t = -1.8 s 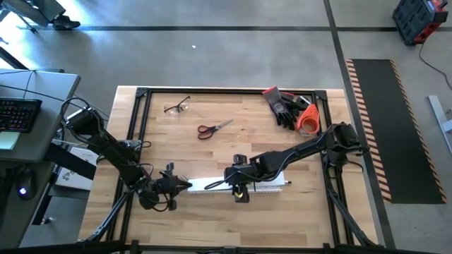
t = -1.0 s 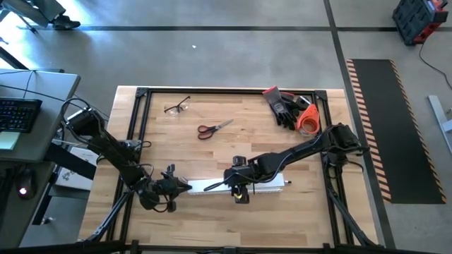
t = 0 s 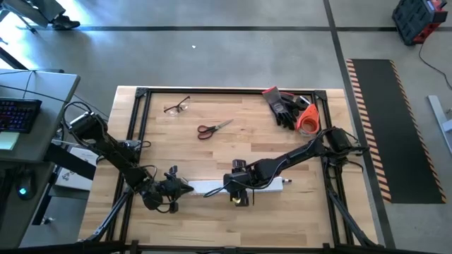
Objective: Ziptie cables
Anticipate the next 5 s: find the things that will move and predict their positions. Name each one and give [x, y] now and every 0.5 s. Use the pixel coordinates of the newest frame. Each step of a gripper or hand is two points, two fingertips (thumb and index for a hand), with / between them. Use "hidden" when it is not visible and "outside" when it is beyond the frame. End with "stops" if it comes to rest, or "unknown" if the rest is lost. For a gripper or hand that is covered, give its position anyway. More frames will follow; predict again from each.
black zip tie: [254, 195] [253, 195] [252, 196] [253, 183] [252, 175] [252, 177] [252, 180] [252, 180] stops
robot's left gripper: [194, 189]/[194, 189] [204, 191]/[204, 191] [208, 189]/[208, 189] [207, 191]/[207, 191] [207, 192]/[207, 192] [207, 192]/[207, 192] [207, 192]/[207, 192] [209, 192]/[209, 193] [210, 186]/[209, 191] [225, 184]/[225, 186] [236, 179]/[236, 179]
robot's right gripper: [232, 191]/[232, 181] [231, 190]/[230, 181] [231, 190]/[231, 180] [233, 185]/[232, 171] [252, 186]/[252, 179] [246, 192]/[243, 177] [248, 189]/[244, 174] [248, 189]/[245, 175] [248, 188]/[245, 178] stops

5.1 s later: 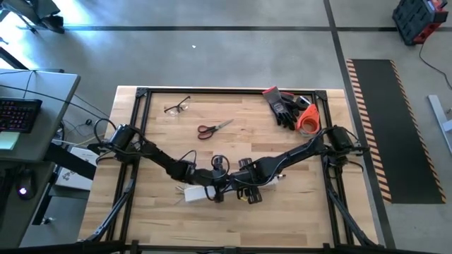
white slotted cable duct with wires: [232, 188] [233, 188] [233, 189] [231, 188] [228, 188] [225, 188] [225, 181] [227, 163] [230, 164] [231, 162] [233, 156]
black zip tie: [249, 182] [250, 182] [252, 178] [251, 174] [247, 175] [244, 175] [250, 169] [253, 169] [252, 169] [252, 164] [252, 149]
robot's left gripper: [236, 181]/[236, 181] [235, 182]/[235, 182] [235, 183]/[235, 183] [235, 184]/[235, 184] [235, 184]/[235, 184] [224, 190]/[224, 190] [201, 194]/[201, 194] [207, 182]/[207, 182] [208, 158]/[208, 158] stops
robot's right gripper: [245, 188]/[242, 179] [246, 189]/[244, 179] [248, 186]/[246, 174] [252, 181]/[253, 174] [254, 176]/[255, 175] [261, 165]/[261, 165] [264, 169]/[265, 168] [270, 159]/[270, 158] [259, 166]/[260, 165] [262, 160]/[262, 160] [262, 138]/[262, 137]

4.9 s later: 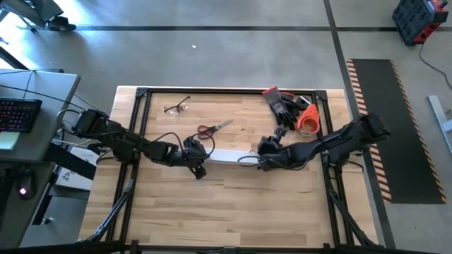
black zip tie: [252, 150] [253, 146] [258, 140] [260, 138] stops
robot's left gripper: [207, 157]/[207, 157] [207, 157]/[207, 157] [205, 145]/[205, 145] [186, 152]/[186, 152] [183, 143]/[183, 143] [174, 139]/[174, 139] [178, 144]/[178, 144] stops
robot's right gripper: [262, 140]/[262, 139] [261, 154]/[262, 153] [263, 143]/[264, 142] [282, 148]/[282, 147] [285, 157]/[285, 157] [286, 156]/[286, 155] stops

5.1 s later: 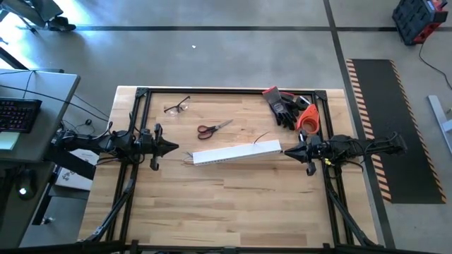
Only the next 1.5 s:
human hand: outside outside [1, 227]/[4, 213] [6, 191]/[16, 176]

